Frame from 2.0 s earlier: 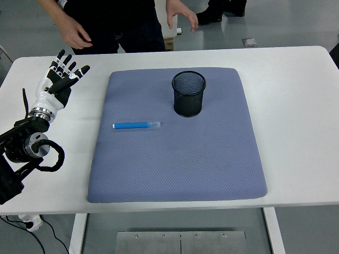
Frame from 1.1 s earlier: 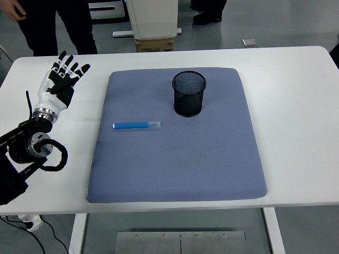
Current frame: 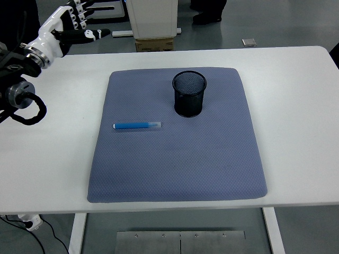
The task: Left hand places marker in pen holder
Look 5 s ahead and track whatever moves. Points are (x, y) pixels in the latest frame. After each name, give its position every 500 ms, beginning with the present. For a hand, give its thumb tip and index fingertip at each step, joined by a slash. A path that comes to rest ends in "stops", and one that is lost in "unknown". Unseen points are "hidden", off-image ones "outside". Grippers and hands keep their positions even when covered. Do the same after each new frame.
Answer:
white and black robot hand: (110, 32)/(99, 0) (122, 124)/(131, 83) (133, 130)/(145, 91) (133, 136)/(152, 99) (135, 136)/(156, 99) (133, 139)/(156, 106) (134, 138)/(155, 114) (137, 135)/(153, 120) (138, 132)/(152, 122) (140, 130)/(151, 124) (139, 130)/(149, 125)

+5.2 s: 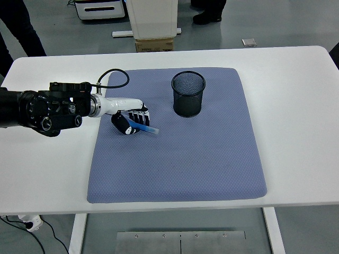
blue marker: (137, 125) (136, 121) (137, 123) (138, 124) (138, 124) (138, 122) (139, 114) (140, 100) (145, 85) (159, 74) (185, 73)
white and black robot hand: (139, 130)/(148, 126) (139, 126)/(147, 124) (138, 129)/(149, 123) (139, 130)/(150, 124) (139, 128)/(148, 125) (138, 126)/(147, 125) (140, 118)/(148, 117) (142, 104)/(150, 103) (146, 90)/(155, 88) (160, 79)/(169, 77) (186, 78)/(195, 74)

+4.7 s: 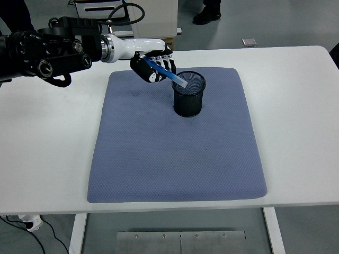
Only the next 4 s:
blue marker: (165, 71) (195, 74) (206, 69) (208, 66) (201, 61) (194, 80) (191, 92) stops
white and black robot hand: (165, 77)/(175, 74) (195, 78)/(205, 75) (204, 76)/(218, 68) (205, 72)/(217, 61) (200, 67)/(208, 50) (209, 60)/(202, 29) (188, 51)/(170, 15) (131, 49)/(105, 21) (102, 57)/(72, 33)

